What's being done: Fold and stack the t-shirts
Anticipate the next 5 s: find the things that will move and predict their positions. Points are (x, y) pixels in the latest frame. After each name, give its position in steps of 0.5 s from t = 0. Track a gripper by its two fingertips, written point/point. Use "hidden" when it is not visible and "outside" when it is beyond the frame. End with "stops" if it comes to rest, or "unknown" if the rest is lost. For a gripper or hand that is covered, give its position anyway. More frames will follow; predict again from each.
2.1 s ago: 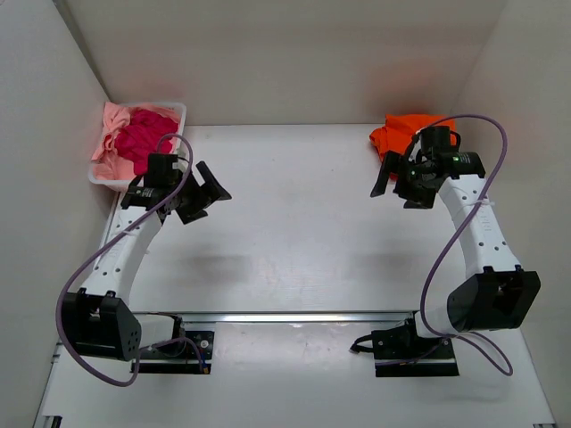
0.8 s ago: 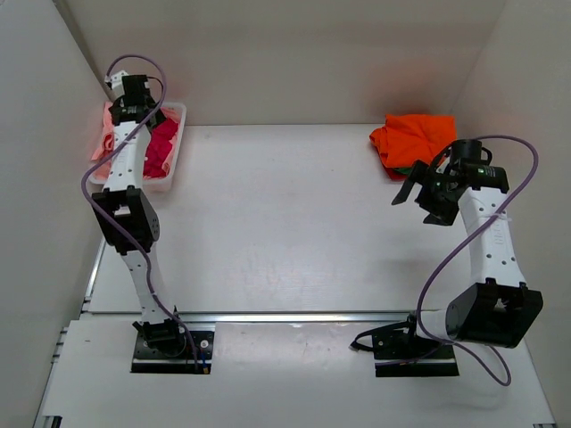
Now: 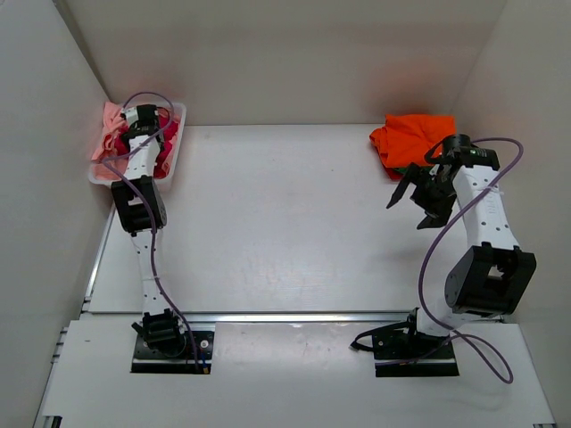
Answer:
magenta t-shirt: (145, 141) (146, 142) (182, 143) (230, 196) (240, 220) (233, 215) (255, 191) (294, 193) (309, 247) (308, 246) (290, 215)
robot's left gripper: (132, 159)/(148, 150) (146, 141)/(147, 141) (159, 35)/(159, 34) (241, 168)/(242, 168) (233, 196)/(234, 196) (217, 168)/(218, 168) (253, 129)/(254, 128) (254, 78)/(254, 78) (237, 227)/(238, 226) (232, 222)/(233, 221) (230, 224)/(231, 223)
robot's right gripper: (389, 207)/(416, 225) (386, 208)/(412, 226) (383, 213)/(409, 231) (376, 216)/(401, 231) (316, 263)/(340, 264) (295, 253)/(304, 251) (274, 261)/(297, 253) (316, 235)/(341, 234) (350, 242)/(372, 246) (355, 250)/(370, 253) (356, 242)/(358, 242)

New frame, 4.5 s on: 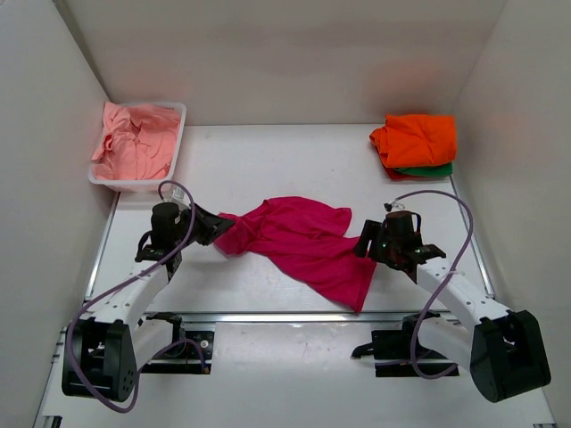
magenta t-shirt: (308, 246) (289, 214) (270, 181) (270, 176) (287, 210) (289, 231) (291, 232) stops
robot's left gripper: (232, 222)/(233, 222) (230, 224)/(231, 224) (192, 159)/(193, 158) (185, 161)/(186, 160) (207, 185)/(211, 180) (215, 196)/(223, 189) (223, 241)/(237, 235) (249, 231)/(250, 231) (246, 213)/(259, 208) (235, 241)/(250, 237) (240, 235)/(255, 232)
robot's right gripper: (355, 249)/(370, 252) (357, 241)/(357, 241) (373, 173)/(373, 173) (405, 162)/(405, 162) (394, 183)/(394, 183) (399, 209)/(399, 209) (400, 211)/(400, 211) (397, 212)/(397, 212) (401, 214)/(401, 214) (399, 218)/(399, 218) (398, 219)/(398, 219)

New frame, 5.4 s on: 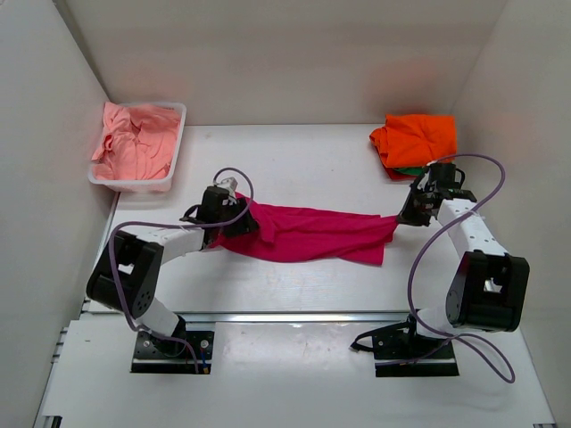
magenta t-shirt: (294, 232) (294, 232) (279, 186) (275, 169) (282, 188) (295, 121) (290, 122) (282, 206) (282, 215) (283, 211) (282, 207)
robot's left gripper: (246, 228)/(259, 225) (256, 226)/(256, 226) (197, 119)/(197, 119) (135, 93)/(135, 93) (180, 78)/(180, 78) (179, 59)/(179, 59) (197, 141)/(197, 141) (231, 277)/(231, 277) (229, 276)/(229, 276) (209, 239)/(209, 239) (211, 215)/(211, 215)
robot's right gripper: (397, 219)/(397, 219) (396, 219)/(396, 219) (408, 163)/(408, 163) (445, 119)/(445, 119) (406, 118)/(406, 118) (412, 84)/(412, 84) (401, 144)/(401, 144) (376, 266)/(376, 266) (382, 272)/(382, 272) (379, 249)/(379, 249) (379, 241)/(379, 241)

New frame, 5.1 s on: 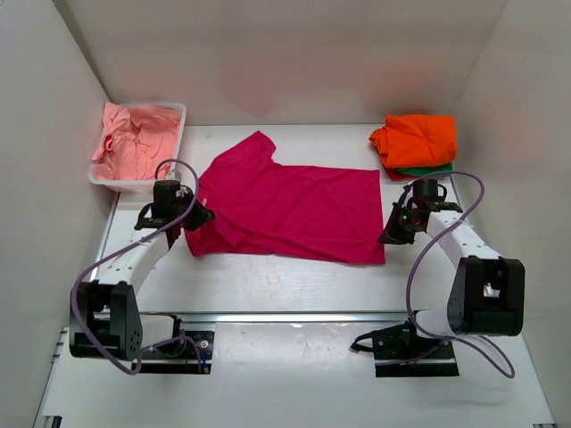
robot's left gripper: (212, 214)/(212, 214) (215, 199)/(215, 199) (215, 201)/(215, 201) (207, 196)/(214, 192) (189, 206)/(206, 197) (191, 243)/(206, 236) (191, 246)/(202, 239) (189, 244)/(195, 240) (194, 242)/(195, 241) (178, 224)/(178, 224) (180, 227)/(180, 227)
robot's right gripper: (379, 240)/(379, 240) (385, 232)/(385, 232) (383, 226)/(383, 226) (382, 214)/(382, 214) (385, 223)/(403, 232) (374, 244)/(388, 252) (375, 243)/(388, 252) (372, 244)/(385, 252) (373, 246)/(386, 254) (376, 249)/(385, 255) (366, 253)/(370, 255)

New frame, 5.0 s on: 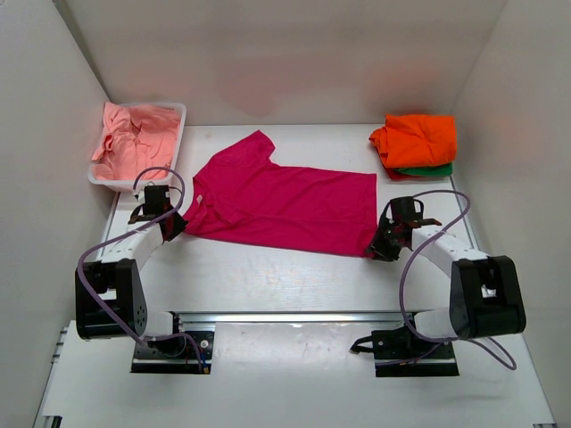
magenta t-shirt: (279, 202) (289, 208) (297, 215) (295, 223) (295, 229) stops
robot's left gripper: (180, 227)/(180, 227) (180, 232)/(180, 232) (200, 248)/(200, 248) (205, 268)/(205, 268) (200, 282)/(209, 277) (197, 195)/(210, 187) (229, 150)/(247, 144) (249, 151)/(268, 148) (256, 158)/(273, 156) (253, 156)/(265, 155) (258, 157)/(258, 157)
robot's right gripper: (366, 253)/(370, 255) (395, 257)/(395, 257) (398, 270)/(398, 270) (401, 271)/(401, 271) (406, 270)/(407, 270) (402, 224)/(413, 228) (381, 206)/(389, 209) (387, 202)/(394, 205) (390, 196)/(399, 201) (388, 194)/(399, 200) (383, 184)/(397, 191)

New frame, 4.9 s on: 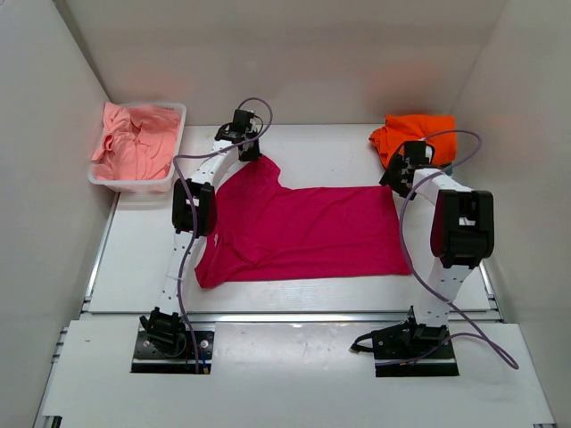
magenta t-shirt: (295, 229) (295, 230) (295, 231) (300, 236) (301, 243) (301, 246) (302, 247) (302, 248) (302, 248) (306, 241) (312, 224)
robot's left gripper: (258, 157)/(258, 157) (258, 161)/(258, 161) (241, 165)/(241, 165) (232, 200)/(232, 200) (217, 216)/(217, 216) (218, 246)/(218, 246) (217, 254)/(217, 254) (220, 267)/(231, 264) (229, 254)/(242, 250) (246, 243)/(258, 239) (273, 166)/(283, 164)
robot's right gripper: (385, 184)/(398, 192) (387, 186)/(387, 186) (386, 188)/(386, 188) (391, 193)/(391, 193) (400, 206)/(400, 206) (397, 219)/(397, 219) (399, 226)/(399, 226) (395, 226)/(411, 235) (377, 211)/(392, 215) (366, 234)/(379, 238) (330, 266)/(342, 269)

